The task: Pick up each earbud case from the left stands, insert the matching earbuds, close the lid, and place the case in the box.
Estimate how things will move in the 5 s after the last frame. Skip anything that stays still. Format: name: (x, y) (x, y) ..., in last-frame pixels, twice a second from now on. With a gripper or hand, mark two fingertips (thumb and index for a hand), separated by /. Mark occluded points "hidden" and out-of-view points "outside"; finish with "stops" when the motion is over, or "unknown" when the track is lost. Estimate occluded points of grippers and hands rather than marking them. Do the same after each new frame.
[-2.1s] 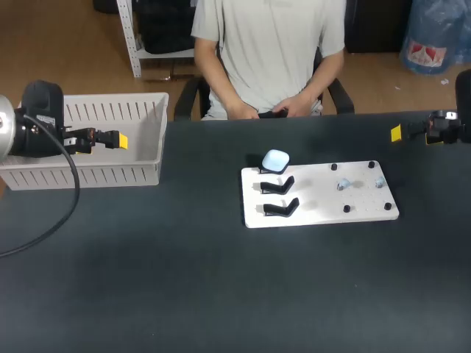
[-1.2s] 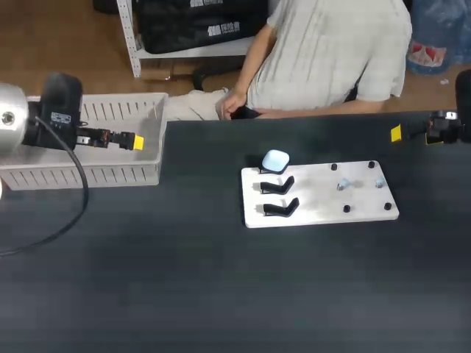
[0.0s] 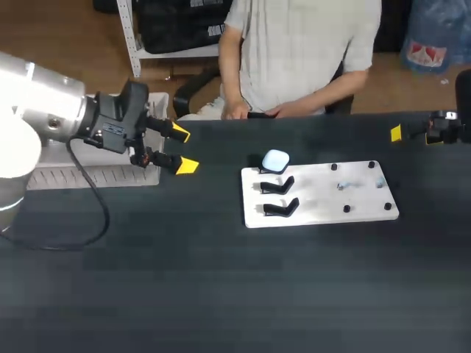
light blue earbud case: (275, 160) (275, 160) (275, 160) (275, 160) (275, 160) (275, 160) (275, 160) (275, 159) (273, 154) (271, 148) (269, 143)
hand on the left: (245, 115)/(236, 120) (262, 116)/(255, 121) (261, 105)/(254, 111) (199, 59)/(192, 69) outside outside outside outside outside outside outside
hand on the right: (266, 113)/(276, 118) (279, 110)/(291, 116) (287, 106)/(302, 115) (279, 103)/(302, 115) (280, 103)/(301, 115) (275, 108)/(295, 117) (269, 110)/(286, 118) (268, 110)/(284, 118) (271, 109)/(290, 117) (274, 108)/(295, 117) (277, 106)/(301, 116)
robot's left gripper: (186, 137)/(193, 165) (224, 136)/(230, 163) (246, 144)/(250, 169) (259, 149)/(262, 167) (265, 155)/(267, 171) (268, 154)/(271, 169) (273, 155)/(274, 166) (274, 157)/(275, 169) (276, 159)/(277, 169) (276, 158)/(276, 165) (272, 141)/(271, 148)

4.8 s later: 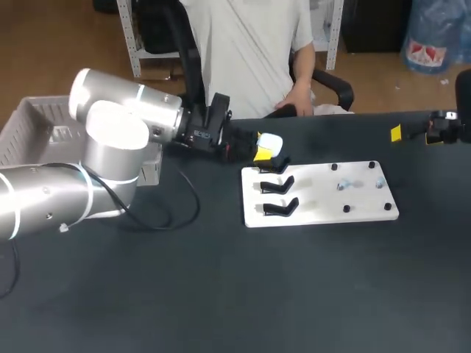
light blue earbud case: (269, 145) (269, 141) (265, 150) (262, 150) (262, 150) (274, 163) (283, 167) (290, 167) stops
hand on the left: outside outside outside outside outside outside outside outside outside (208, 20)/(199, 30) (237, 75)/(231, 83)
hand on the right: (276, 107)/(299, 116) (280, 104)/(303, 115) (280, 101)/(302, 115) (280, 104)/(302, 115) (278, 103)/(300, 115) (272, 108)/(288, 117) (263, 110)/(276, 118) (262, 110)/(272, 118) (265, 111)/(279, 118) (274, 111)/(289, 118) (284, 112)/(298, 117)
robot's left gripper: (271, 146)/(272, 153) (273, 141)/(273, 149) (270, 149)/(270, 158) (266, 148)/(267, 157) (266, 148)/(267, 157) (278, 162)/(279, 171) (288, 166)/(288, 175) (295, 166)/(295, 175) stops
robot's right gripper: (395, 137)/(428, 140) (395, 137)/(428, 140) (395, 137)/(428, 140) (395, 137)/(428, 140) (395, 138)/(427, 141) (387, 163)/(418, 162) (362, 177)/(393, 172) (346, 183)/(376, 178) (319, 185)/(348, 178) (302, 180)/(330, 173) (296, 177)/(325, 171)

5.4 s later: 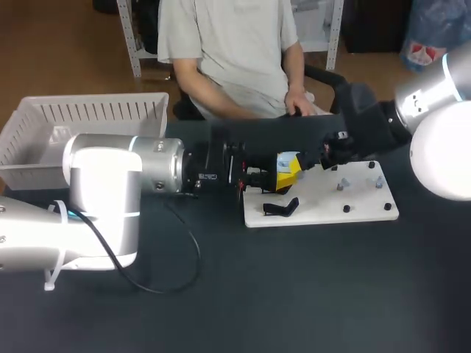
light blue earbud: (380, 182) (380, 182) (380, 182) (380, 182) (380, 182) (380, 182) (380, 182) (380, 182) (380, 182) (380, 181) (386, 174)
hand on the left: (261, 120)/(256, 125) (255, 119)/(248, 124) (238, 116)/(229, 121) (231, 116)/(222, 121) (232, 116)/(222, 121) (232, 116)/(223, 121) (245, 118)/(237, 123) (253, 119)/(247, 124) (256, 120)/(250, 125) (250, 119)/(243, 124) (238, 117)/(229, 122)
hand on the right: (291, 113)/(305, 116) (283, 115)/(293, 118) (269, 117)/(277, 120) (264, 117)/(272, 120) (266, 116)/(274, 120) (268, 116)/(275, 120) (278, 116)/(285, 119) (287, 116)/(297, 119) (290, 115)/(301, 118) (285, 115)/(295, 118) (273, 117)/(281, 119)
robot's right gripper: (294, 170)/(323, 166) (317, 153)/(348, 150) (371, 170)/(411, 165) (374, 182)/(414, 169) (378, 182)/(397, 177) (374, 183)/(392, 180) (375, 186)/(390, 183) (376, 185)/(389, 183) (378, 185)/(390, 182) (381, 185)/(388, 183) (384, 179)/(391, 177)

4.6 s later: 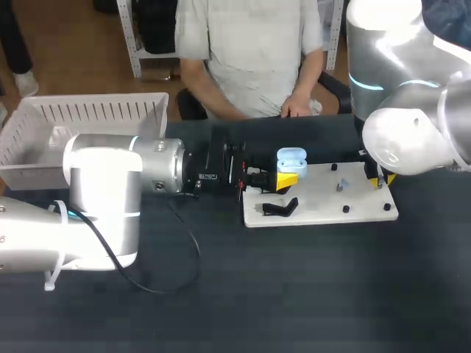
light blue earbud case: (291, 164) (291, 164) (291, 164) (291, 164) (291, 164) (291, 164) (294, 168) (296, 172) stops
light blue earbud: (380, 181) (388, 172) (386, 171) (384, 170) (376, 164) (365, 160) (362, 160) (351, 160) (337, 160) (326, 158) (319, 158)
hand on the left: (249, 119)/(241, 124) (235, 116)/(226, 121) (233, 114)/(226, 120) (231, 111)/(227, 119) (238, 114)/(231, 120) (250, 119)/(242, 124) (259, 120)/(252, 125) (261, 120)/(254, 125) (254, 120)/(248, 126) (242, 118)/(234, 123) (232, 112)/(224, 120)
hand on the right: (283, 115)/(293, 118) (271, 117)/(278, 119) (270, 117)/(277, 119) (269, 117)/(276, 120) (277, 116)/(284, 119) (297, 115)/(307, 118) (307, 112)/(318, 115) (310, 111)/(321, 114) (305, 113)/(317, 115) (291, 116)/(300, 118) outside
robot's left gripper: (296, 166)/(297, 175) (296, 166)/(297, 175) (296, 166)/(297, 175) (296, 166)/(297, 175) (296, 166)/(297, 175) (296, 166)/(297, 175) (298, 170)/(298, 180) (301, 174)/(301, 183) stops
robot's right gripper: (380, 184)/(387, 182) (385, 176)/(393, 175) (389, 167)/(398, 167) (379, 174)/(390, 173) (374, 167)/(385, 168) (358, 162)/(366, 167) (360, 162)/(369, 166) (349, 163)/(356, 168) (339, 164)/(346, 169) (325, 161)/(331, 165) (324, 160)/(330, 164)

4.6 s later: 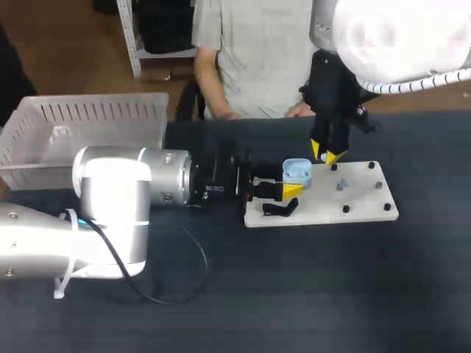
light blue earbud: (324, 157) (318, 158) (311, 160) (302, 163) (299, 166) (299, 166) (300, 166) (301, 167) (302, 172) stops
hand on the left: (239, 118)/(231, 122) (230, 110)/(223, 120) (220, 103)/(214, 118) (217, 104)/(211, 119) (223, 108)/(218, 119) (232, 114)/(223, 120) (225, 108)/(215, 115) (217, 99)/(206, 108) (218, 92)/(205, 100) (218, 93)/(206, 101) (219, 101)/(210, 111)
hand on the right: (288, 116)/(296, 118) outside outside outside outside (269, 117)/(277, 120) outside outside (228, 117)/(235, 121) (226, 116)/(233, 121) outside
robot's right gripper: (324, 160)/(331, 165) (323, 161)/(329, 165) (312, 161)/(318, 166) (303, 165)/(309, 170) (300, 168)/(306, 173) (300, 168)/(306, 172) (301, 168)/(306, 172) (303, 167)/(308, 172) (303, 174)/(308, 178) (294, 160)/(315, 177) (335, 160)/(359, 170)

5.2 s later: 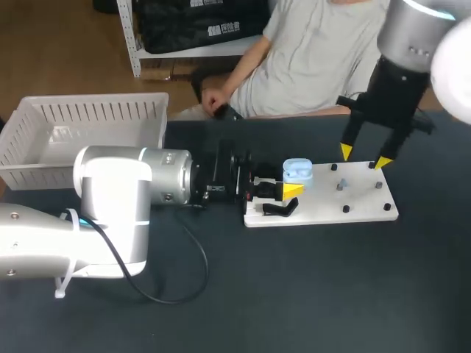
light blue earbud: (344, 184) (344, 184) (344, 184) (344, 184) (344, 184) (344, 184) (344, 184) (353, 171) (365, 154) (345, 159) (326, 164)
hand on the left: (219, 104)/(212, 115) (235, 111)/(228, 119) (251, 118)/(244, 123) (255, 120)/(248, 125) (250, 120)/(244, 125) (245, 118)/(237, 124) (234, 116)/(224, 121) (232, 116)/(222, 121) (233, 116)/(224, 121) (239, 118)/(232, 123) (245, 120)/(239, 125)
hand on the right: outside outside (303, 113)/(309, 118) (302, 113)/(308, 118) (301, 113)/(306, 118) (289, 115)/(296, 119) (280, 117)/(287, 120) (278, 117)/(286, 120) (283, 116)/(291, 120) outside outside
robot's right gripper: (351, 159)/(376, 167) (348, 177)/(369, 178) (342, 183)/(360, 185) (340, 185)/(355, 186) (341, 185)/(354, 187) (342, 186)/(353, 187) (344, 185)/(351, 186) (351, 172)/(359, 173) (361, 155)/(370, 156) (324, 158)/(333, 159) (324, 159)/(333, 159)

